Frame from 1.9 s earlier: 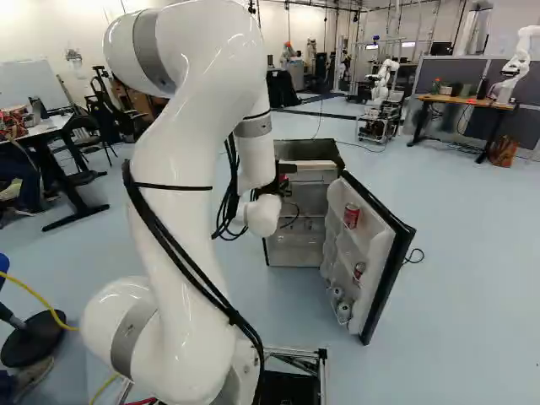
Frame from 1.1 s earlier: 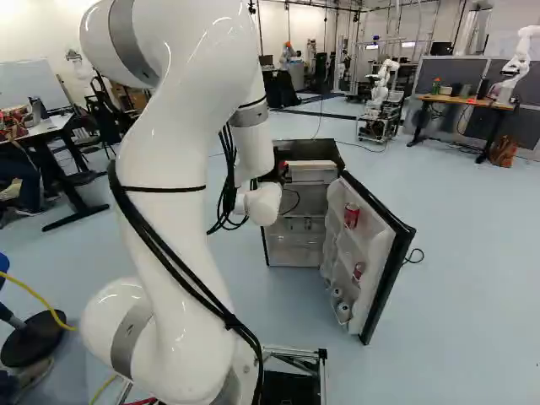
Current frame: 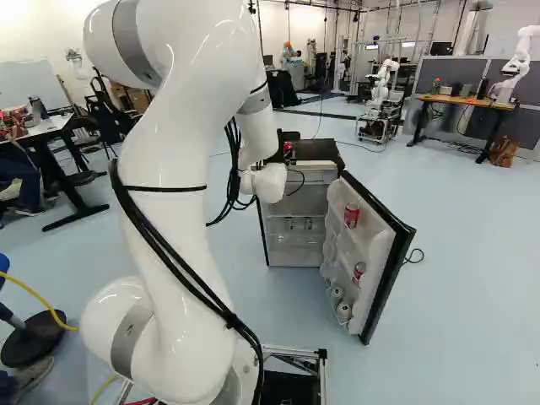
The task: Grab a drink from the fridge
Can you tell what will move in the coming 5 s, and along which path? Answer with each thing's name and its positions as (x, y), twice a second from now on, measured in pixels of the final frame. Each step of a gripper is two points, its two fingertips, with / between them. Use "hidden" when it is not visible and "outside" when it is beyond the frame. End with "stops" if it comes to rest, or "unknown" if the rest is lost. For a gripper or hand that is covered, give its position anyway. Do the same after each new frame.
black gripper with orange fingertips: (279, 152)/(294, 153) (282, 150)/(296, 151) (281, 150)/(299, 151) (281, 150)/(302, 151) (279, 150)/(306, 150) (275, 148)/(311, 149) (279, 149)/(320, 151) (298, 153)/(339, 159) (318, 156)/(356, 167) (337, 157)/(372, 174) (348, 160)/(383, 181)

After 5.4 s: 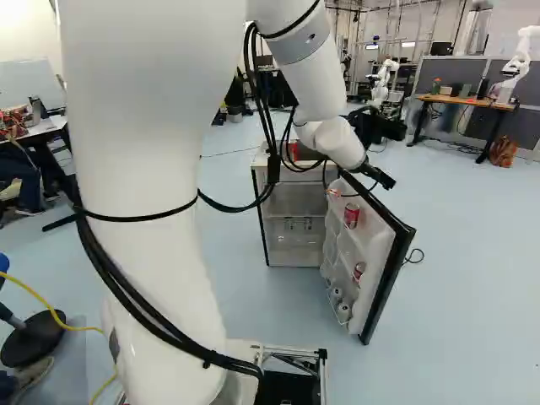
black mini fridge door: (364, 251) (364, 251) (364, 251) (364, 251) (364, 251) (364, 251) (364, 251) (364, 251) (351, 254) (330, 253) (314, 249)
black gripper with orange fingertips: (356, 162)/(391, 186) (357, 166)/(393, 191) (358, 170)/(395, 196) (360, 175)/(398, 201) (370, 178)/(407, 202) (376, 184)/(411, 206) (377, 191)/(411, 214) (379, 199)/(410, 223) (370, 208)/(401, 230) (359, 212)/(391, 237) (349, 217)/(380, 243)

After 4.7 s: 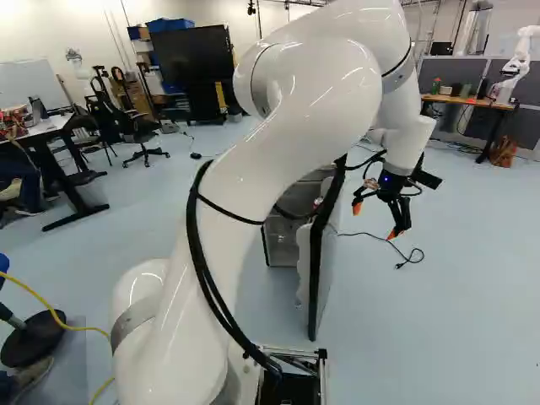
black mini fridge door: (321, 252) (309, 247) (301, 240) (298, 234) (296, 230) (295, 226) (296, 223) stops
black gripper with orange fingertips: (355, 214)/(387, 240) (344, 219)/(375, 245) (337, 228)/(374, 250) (335, 235)/(377, 251) (332, 236)/(375, 243) (324, 233)/(367, 234) (315, 228)/(356, 224) (301, 222)/(340, 215) (285, 217)/(321, 206) (270, 212)/(304, 199) (258, 207)/(291, 194)

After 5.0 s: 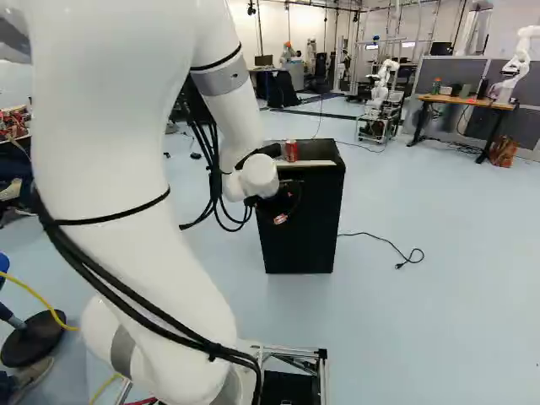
black gripper with orange fingertips: (258, 207)/(291, 194) (256, 202)/(291, 194) (258, 197)/(295, 193) (259, 194)/(297, 190) (260, 191)/(298, 189) (261, 189)/(299, 187) (262, 187)/(300, 185) stops

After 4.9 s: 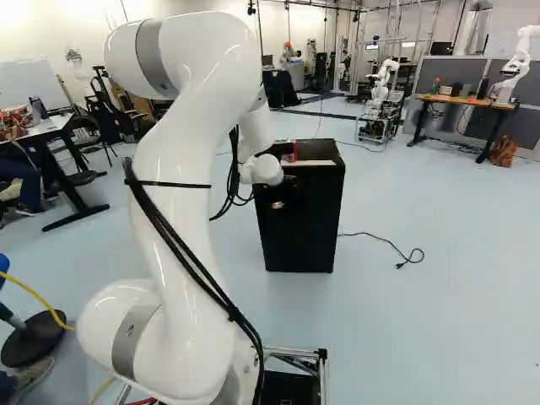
red soda can: (292, 151) (292, 151) (292, 151) (292, 151) (292, 151) (292, 151) (292, 150) (292, 147) (292, 143) (291, 140) (290, 136)
black gripper with orange fingertips: (263, 185)/(301, 183) (260, 184)/(299, 183) (256, 177)/(295, 178) (256, 165)/(297, 167) (262, 157)/(301, 158) (269, 153)/(306, 153) (274, 150)/(307, 150) (280, 146)/(303, 147) (285, 143)/(300, 143) (284, 139)/(299, 140) (283, 135)/(298, 136)

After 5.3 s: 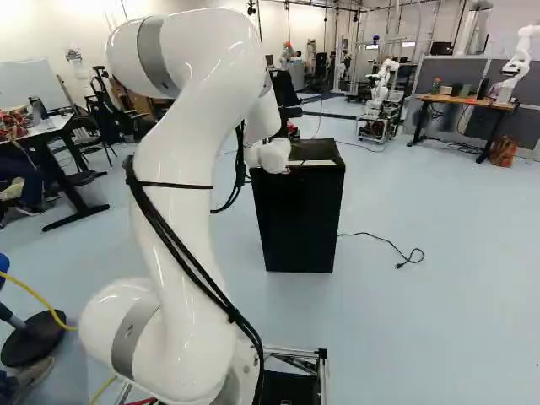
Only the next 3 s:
red soda can: (289, 133) (284, 137) (276, 144) (266, 157) (256, 173) (251, 188) (250, 195)
black gripper with orange fingertips: (283, 132)/(297, 133) (277, 136)/(292, 136) (269, 143)/(285, 143) (258, 155)/(276, 155) (248, 171)/(267, 171) (242, 186)/(262, 185) (240, 193)/(261, 192)

